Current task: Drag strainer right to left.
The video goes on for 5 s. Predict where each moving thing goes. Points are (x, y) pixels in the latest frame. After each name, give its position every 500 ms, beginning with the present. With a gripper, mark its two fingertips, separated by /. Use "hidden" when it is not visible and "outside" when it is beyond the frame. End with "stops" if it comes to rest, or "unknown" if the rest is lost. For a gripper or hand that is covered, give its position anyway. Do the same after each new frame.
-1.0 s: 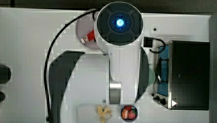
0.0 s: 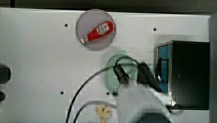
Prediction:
green oval strainer: (121, 74) (120, 74) (120, 74) (119, 74) (114, 73) (106, 73) (92, 74) (81, 74) (70, 74) (59, 73) (52, 73)
gripper: (132, 93)/(120, 72) (119, 86)/(114, 71) (115, 78)/(112, 64) (109, 80)/(107, 67) (103, 80)/(103, 66) (95, 80)/(95, 66) (80, 81)/(79, 67) (72, 84)/(71, 70) (64, 78)/(65, 64) (54, 77)/(56, 63) (44, 77)/(45, 64)

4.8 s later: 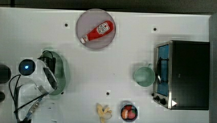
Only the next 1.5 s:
gripper: (47, 77)/(49, 64) (43, 80)/(44, 66) (46, 83)/(44, 68) (60, 71)/(52, 51)

